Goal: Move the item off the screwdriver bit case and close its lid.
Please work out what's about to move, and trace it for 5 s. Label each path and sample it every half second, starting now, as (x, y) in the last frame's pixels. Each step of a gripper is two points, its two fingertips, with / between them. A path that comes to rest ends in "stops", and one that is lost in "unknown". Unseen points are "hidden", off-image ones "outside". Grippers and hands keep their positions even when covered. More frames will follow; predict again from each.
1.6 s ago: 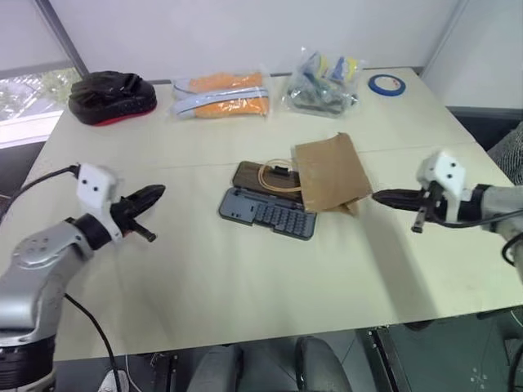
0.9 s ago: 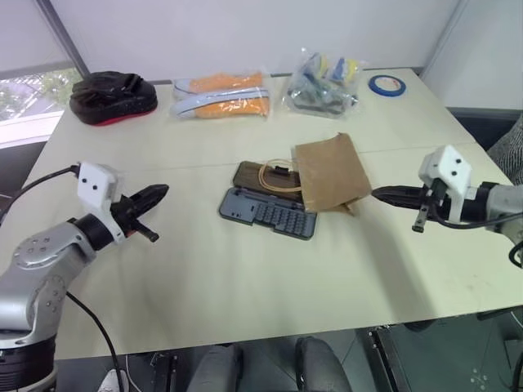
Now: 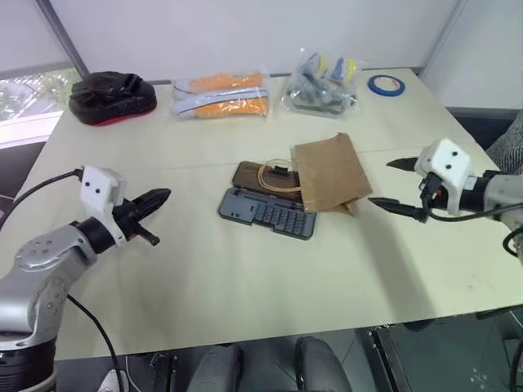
brown paper bag: (328, 174) (325, 173) (321, 172) (322, 168) (374, 171) (427, 173) (471, 175) (478, 178) (477, 178) (473, 176) (472, 176)
left gripper: (169, 189)/(170, 192) (170, 191)/(171, 194) (171, 193)/(173, 195) (172, 194)/(174, 197) (175, 193)/(177, 195) (178, 191)/(179, 193) (181, 189)/(182, 192) (181, 189)/(182, 191) (181, 189)/(182, 192) (181, 192)/(181, 194) (178, 194)/(179, 197)
right gripper: (368, 198)/(387, 164) (358, 193)/(371, 172) (348, 189)/(355, 180) (344, 181)/(346, 183) (397, 174)/(400, 175) (450, 166)/(454, 168) (467, 158)/(471, 161) (353, 154)/(357, 161) (301, 174)/(308, 181) (302, 185)/(306, 194) (297, 186)/(300, 189)

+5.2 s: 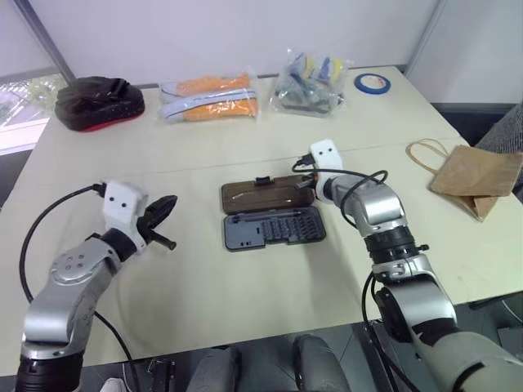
screwdriver bit case: (271, 213) (278, 221) (279, 229) (279, 237) stops
left gripper: (176, 195)/(177, 198) (174, 194)/(175, 197) (176, 194)/(177, 196) (178, 194)/(180, 196) (197, 196)/(198, 198) (233, 244)/(233, 246) (246, 256)/(246, 259) (250, 256)/(250, 259) stops
right gripper: (296, 186)/(297, 188) (305, 192)/(306, 194) (304, 197)/(307, 202) (303, 203)/(307, 210) (298, 189)/(305, 196) (289, 180)/(297, 186) (284, 180)/(295, 185) (285, 187)/(295, 191) (281, 192)/(291, 198) (278, 197)/(287, 205) (278, 200)/(286, 208)

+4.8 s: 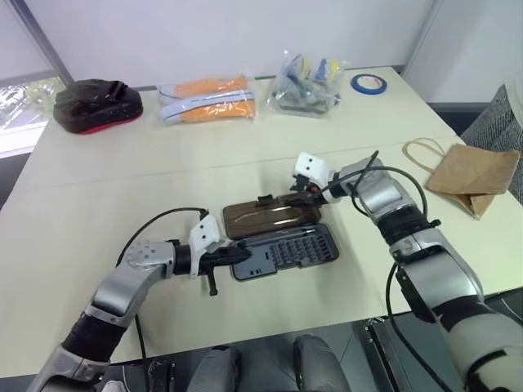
brown paper bag: (469, 176) (466, 178) (463, 179) (458, 180) (458, 180) (458, 180) (457, 180) (456, 179) (463, 178) stops
screwdriver bit case: (279, 237) (278, 237) (277, 238) (275, 239) (275, 239) (272, 237) (267, 232) (264, 227) stops
left gripper: (251, 253)/(251, 256) (249, 252)/(249, 254) (248, 250)/(248, 252) (245, 250)/(245, 252) (242, 249)/(242, 252) (242, 249)/(242, 251) (236, 235)/(236, 238) (219, 202)/(219, 204) (191, 176)/(192, 179) (189, 188)/(190, 190) (221, 199)/(222, 201)
right gripper: (276, 199)/(285, 207) (280, 202)/(287, 210) (284, 205)/(290, 212) (286, 206)/(289, 214) (288, 205)/(291, 212) (292, 205)/(294, 212) (293, 208)/(295, 213) (296, 215)/(297, 214) (303, 218)/(303, 207) stops

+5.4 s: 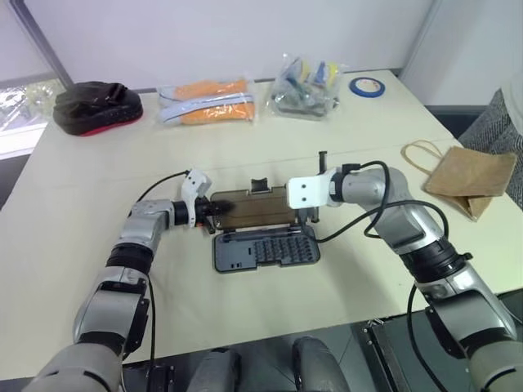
brown paper bag: (466, 178) (466, 178) (470, 180) (473, 182) (472, 185) (475, 185) (475, 184) (474, 183) (472, 182) stops
screwdriver bit case: (265, 229) (266, 228) (271, 233) (273, 241) (274, 247) (275, 247) (270, 247) stops
left gripper: (235, 203)/(235, 206) (237, 200)/(237, 203) (246, 211)/(246, 214) (250, 230)/(250, 233) (250, 242)/(250, 244) (251, 235)/(251, 238) (258, 218)/(257, 220) (275, 213)/(274, 216) (283, 212)/(283, 215) (278, 217)/(278, 219) (266, 211)/(266, 213)
right gripper: (300, 217)/(303, 205) (296, 198)/(298, 167) (300, 208)/(305, 180) (301, 227)/(308, 200) (295, 240)/(302, 219) (273, 271)/(275, 267) (267, 278)/(268, 274) (264, 272)/(264, 269) (261, 269)/(261, 267) (261, 271)/(261, 268) (275, 265)/(276, 262)

